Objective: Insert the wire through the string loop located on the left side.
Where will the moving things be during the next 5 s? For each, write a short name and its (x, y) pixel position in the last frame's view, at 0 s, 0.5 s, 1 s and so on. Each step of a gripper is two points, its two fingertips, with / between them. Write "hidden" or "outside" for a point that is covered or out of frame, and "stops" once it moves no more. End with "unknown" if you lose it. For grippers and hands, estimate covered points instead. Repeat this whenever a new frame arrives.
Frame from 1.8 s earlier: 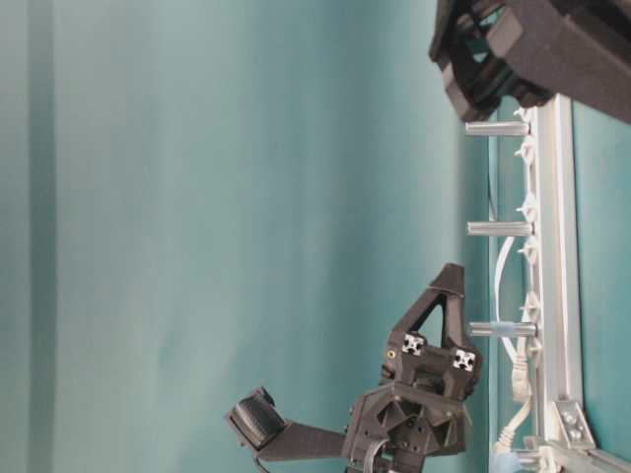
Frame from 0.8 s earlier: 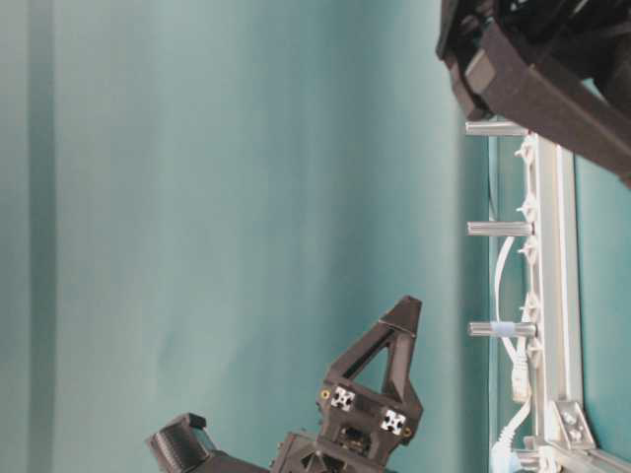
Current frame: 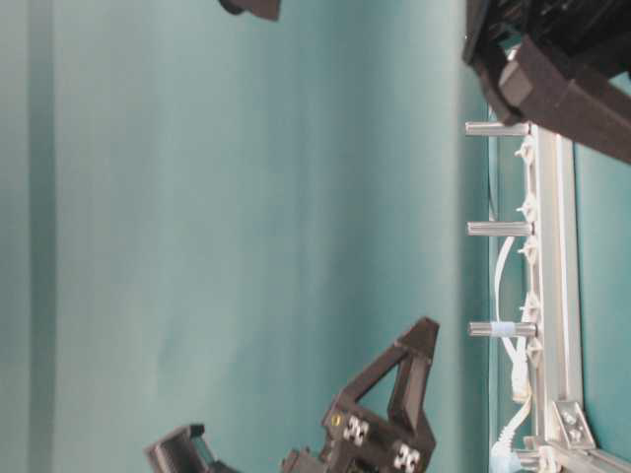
left gripper: (426, 318)/(435, 323) (415, 403)/(436, 407) outside outside outside outside outside outside outside outside outside

